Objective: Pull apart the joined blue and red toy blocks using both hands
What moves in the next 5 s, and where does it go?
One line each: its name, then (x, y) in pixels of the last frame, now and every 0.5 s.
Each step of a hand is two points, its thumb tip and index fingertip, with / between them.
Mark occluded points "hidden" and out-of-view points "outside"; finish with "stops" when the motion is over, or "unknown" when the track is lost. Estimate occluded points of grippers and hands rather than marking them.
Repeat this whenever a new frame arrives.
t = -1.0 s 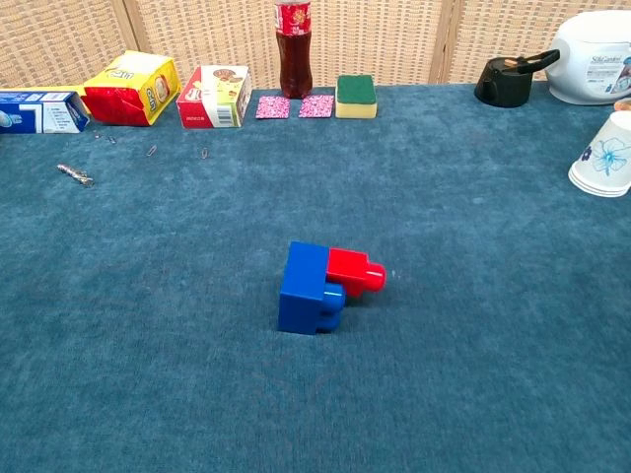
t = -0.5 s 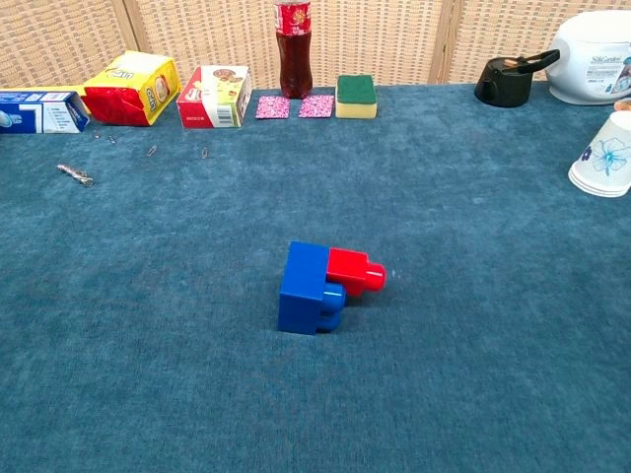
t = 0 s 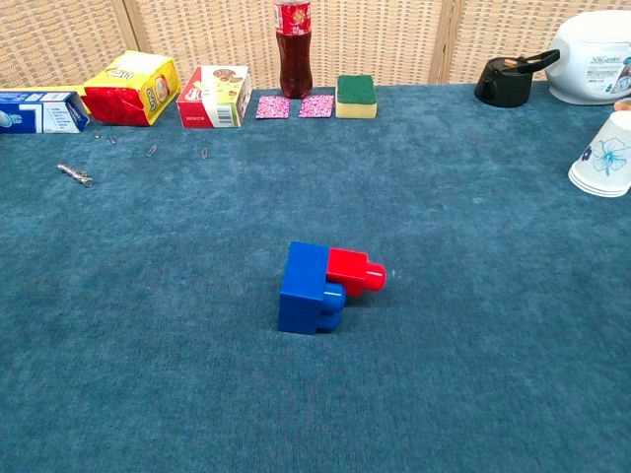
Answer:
blue toy block: (310, 288) (310, 288) (310, 288) (310, 288) (320, 279) (339, 236) (355, 156) (413, 155) (459, 165) (464, 162) (473, 170)
red toy block: (354, 272) (354, 272) (354, 272) (354, 272) (363, 262) (384, 218) (408, 141) (472, 149) (522, 158) (526, 154) (533, 160)
left robot hand: outside (83, 230)/(135, 133) (253, 292)/(294, 208) (286, 316)/(309, 241) (316, 309)/(320, 239) (342, 262)/(344, 193) (355, 181)/(372, 107) (409, 181)/(437, 110) (456, 193)/(484, 120) (463, 192)/(488, 118) (473, 200)/(495, 126)
right robot hand: outside outside outside outside outside outside outside (629, 202)/(612, 128) (576, 208)/(551, 139) (540, 195)/(517, 129) (520, 188)/(502, 124)

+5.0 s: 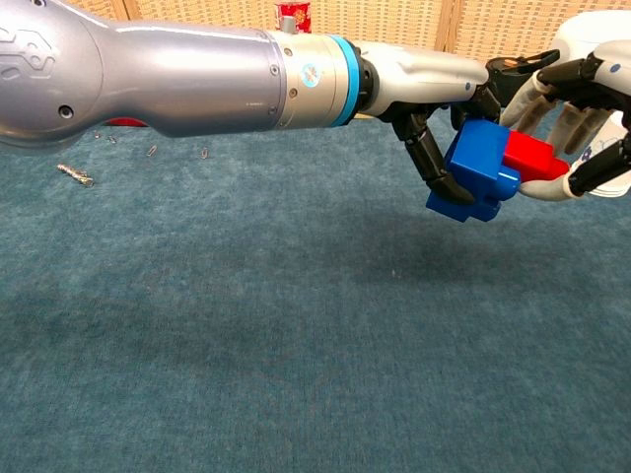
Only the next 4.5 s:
blue toy block: (473, 170) (470, 171) (474, 172) (460, 174) (408, 156) (333, 149) (319, 171) (333, 175) stops
red toy block: (533, 160) (529, 158) (531, 160) (536, 159) (542, 177) (525, 227) (514, 253) (507, 257) stops
left robot hand: (473, 200)/(495, 126) (469, 200)/(492, 128) (475, 201)/(494, 128) (460, 203)/(480, 132) (406, 183)/(428, 115) (331, 176)/(354, 111) (299, 192)/(321, 121) (239, 176)/(268, 85) (89, 129)/(116, 21) outside
right robot hand: (520, 188)/(502, 124) (514, 185)/(503, 133) (518, 185)/(514, 139) (522, 181)/(529, 136) (530, 198)/(534, 154) (530, 223)/(519, 179) (561, 201)/(539, 147) (596, 172)/(574, 116) outside outside

